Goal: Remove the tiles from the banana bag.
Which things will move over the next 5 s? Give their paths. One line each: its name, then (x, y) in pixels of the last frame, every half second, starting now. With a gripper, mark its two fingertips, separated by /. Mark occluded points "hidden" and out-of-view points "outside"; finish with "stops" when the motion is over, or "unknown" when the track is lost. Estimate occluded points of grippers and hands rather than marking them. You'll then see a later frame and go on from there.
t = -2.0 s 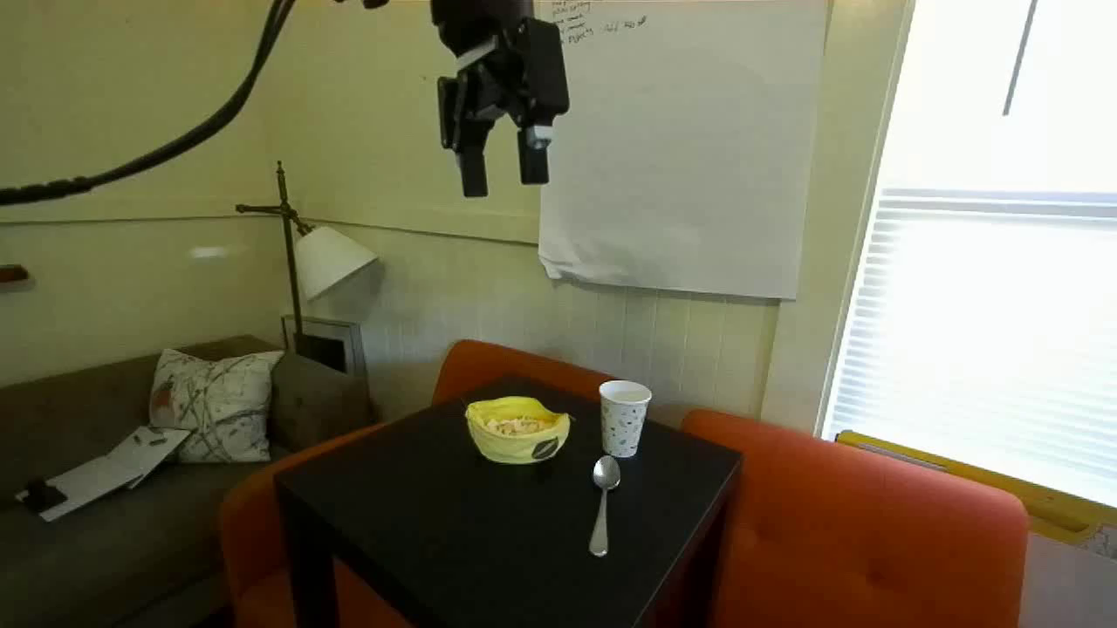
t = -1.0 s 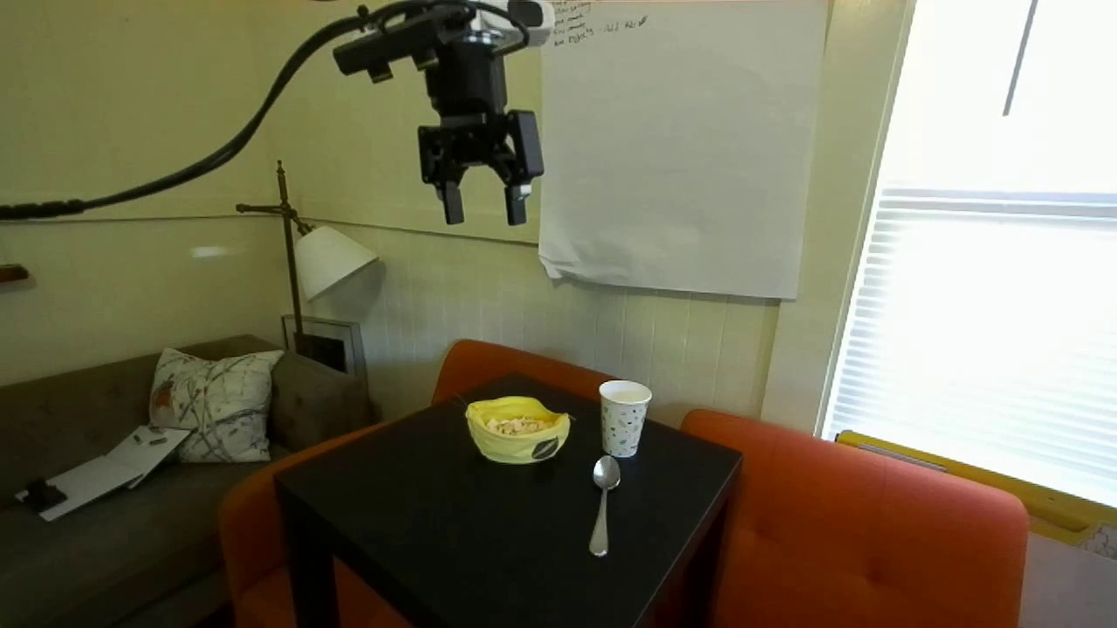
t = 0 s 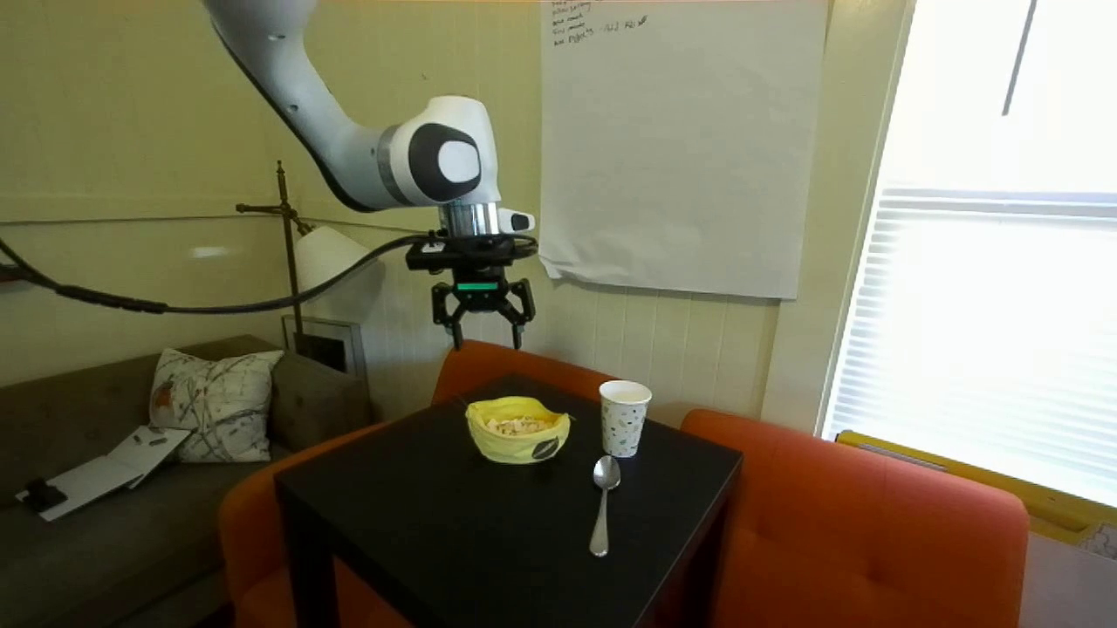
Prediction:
white letter tile: hidden hidden hidden hidden hidden hidden hidden hidden (527, 424) (535, 395) (535, 412)
white letter tile: hidden hidden hidden hidden hidden hidden hidden hidden hidden (536, 391) (533, 418)
white letter tile: hidden hidden hidden hidden hidden hidden hidden hidden hidden (541, 391) (539, 418)
white letter tile: hidden hidden hidden hidden hidden hidden hidden hidden hidden (543, 387) (540, 415)
gripper: (517, 347)/(464, 348) (523, 353)/(471, 354) (539, 367)/(488, 373) (551, 386)/(502, 395) (547, 406)/(508, 414) (545, 422)/(515, 429) (546, 427)/(518, 434) (542, 431)/(519, 437) (536, 434)/(522, 438) (542, 412)/(528, 416) (549, 378)/(534, 380)

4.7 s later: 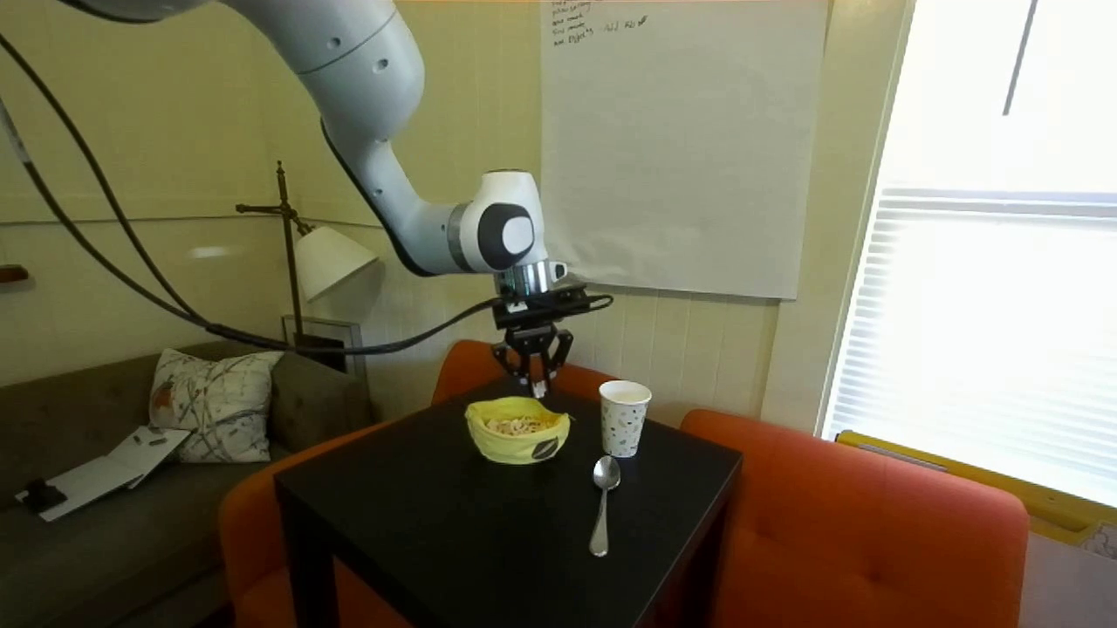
white letter tile: (538, 386) (533, 425) (529, 464) (509, 513) stops
white letter tile: (536, 391) (532, 432) (529, 473) (508, 522) stops
white letter tile: (541, 391) (538, 432) (534, 473) (513, 522) (520, 522) (527, 523) stops
white letter tile: (543, 387) (539, 428) (536, 469) (518, 521) (528, 522) (542, 519) stops
gripper: (548, 393)/(533, 396) (548, 388)/(532, 389) (543, 470)/(524, 469) (519, 526)/(501, 523) (526, 523)/(505, 519) (552, 496)/(504, 490) (557, 447)/(502, 444) (551, 407)/(499, 406) (536, 396)/(486, 399) (543, 414)/(498, 418) (554, 430)/(511, 435)

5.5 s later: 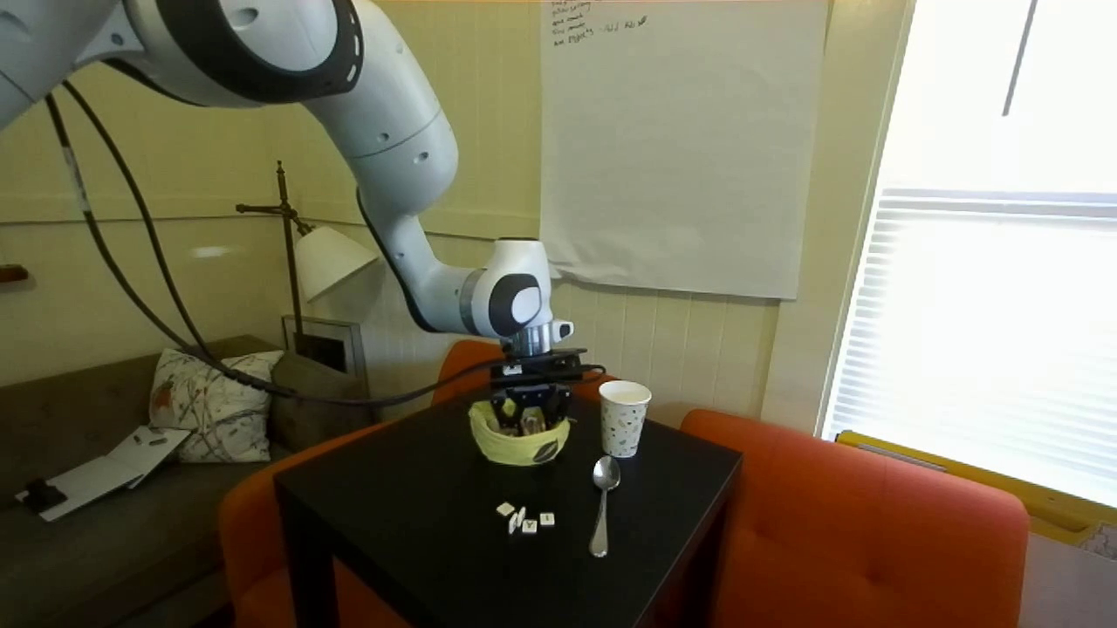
white letter tile: hidden (530, 428) (525, 413) (530, 435) (530, 459) (509, 492) (501, 506) (492, 522) stops
white letter tile: (536, 429) (537, 421) (532, 406) (537, 427) (538, 450) (518, 479) (537, 481) (580, 472) stops
white letter tile: (529, 427) (532, 419) (527, 403) (531, 423) (531, 445) (511, 476) (513, 486) stops
white letter tile: (536, 420) (537, 414) (532, 396) (538, 415) (539, 436) (520, 466) (524, 474) (542, 488) (548, 501) stops
gripper: (547, 442)/(524, 444) (542, 436)/(529, 437) (537, 413)/(523, 413) (550, 406)/(535, 406) (546, 462)/(531, 460) (524, 496)/(508, 492) (523, 503)/(507, 499) (547, 491)/(505, 482) (551, 473)/(499, 464) (556, 413)/(506, 411) (539, 395)/(490, 397)

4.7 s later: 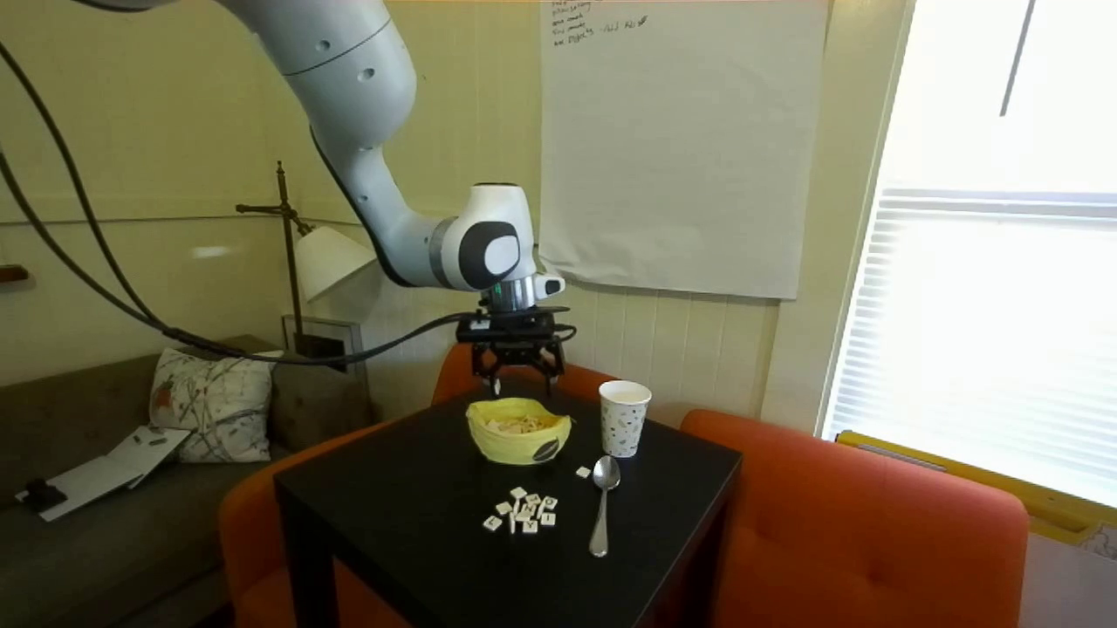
white letter tile: hidden hidden hidden hidden (524, 431) (526, 424) (526, 405) (535, 431) (527, 480) (525, 496) (548, 534)
gripper: (548, 395)/(499, 396) (537, 405)/(487, 407) (540, 431)/(490, 433) (546, 441)/(502, 445) (533, 439)/(516, 440) (532, 426)/(527, 426) (527, 402)/(524, 402) (541, 421)/(537, 420) (533, 476)/(529, 475) (534, 492)/(509, 486) (547, 484)/(496, 473)

